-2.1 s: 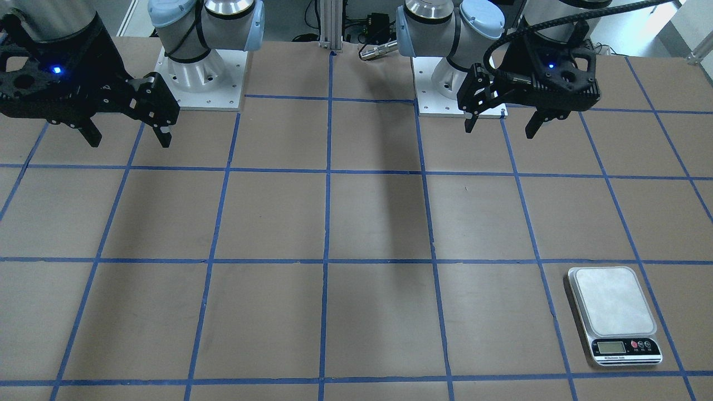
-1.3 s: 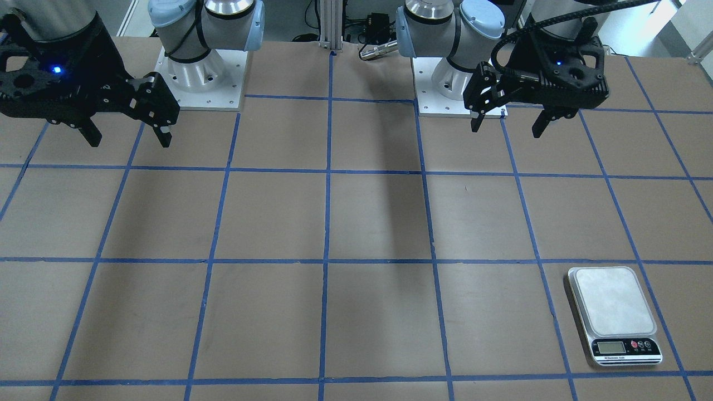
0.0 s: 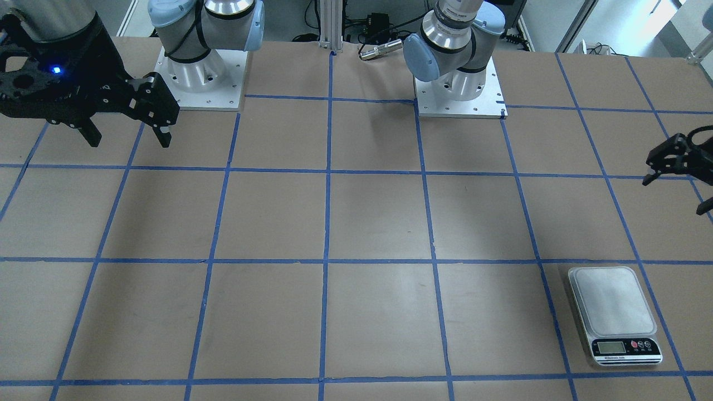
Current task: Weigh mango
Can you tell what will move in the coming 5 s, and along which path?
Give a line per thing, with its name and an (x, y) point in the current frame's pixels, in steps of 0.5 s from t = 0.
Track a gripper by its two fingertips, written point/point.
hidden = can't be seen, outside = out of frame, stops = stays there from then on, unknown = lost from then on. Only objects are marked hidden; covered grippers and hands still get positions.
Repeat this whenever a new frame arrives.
robot's left gripper: (695, 211)/(645, 184) outside outside outside outside outside outside outside outside outside outside/(700, 292)

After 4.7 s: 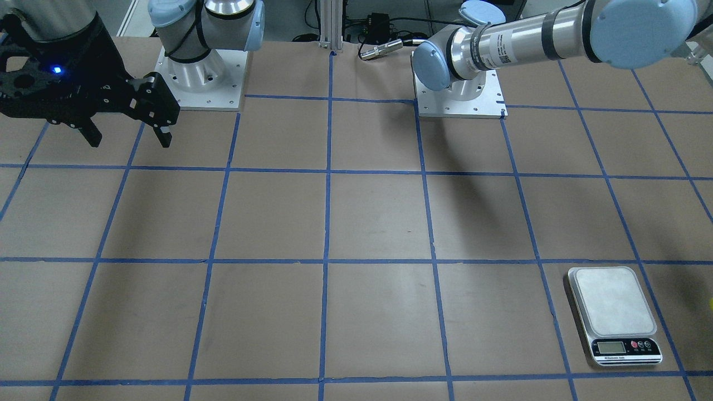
red-yellow mango: hidden hidden (663, 289) (638, 291) (628, 295) stops
robot's left gripper: outside (695, 313)/(677, 284) (658, 310)/(642, 281) (635, 310)/(622, 282) (625, 315)/(612, 287) (623, 319)/(611, 289) (645, 318)/(625, 277) (671, 273)/(643, 230) (674, 179)/(639, 137) (637, 140)/(592, 106) (556, 129)/(504, 108)

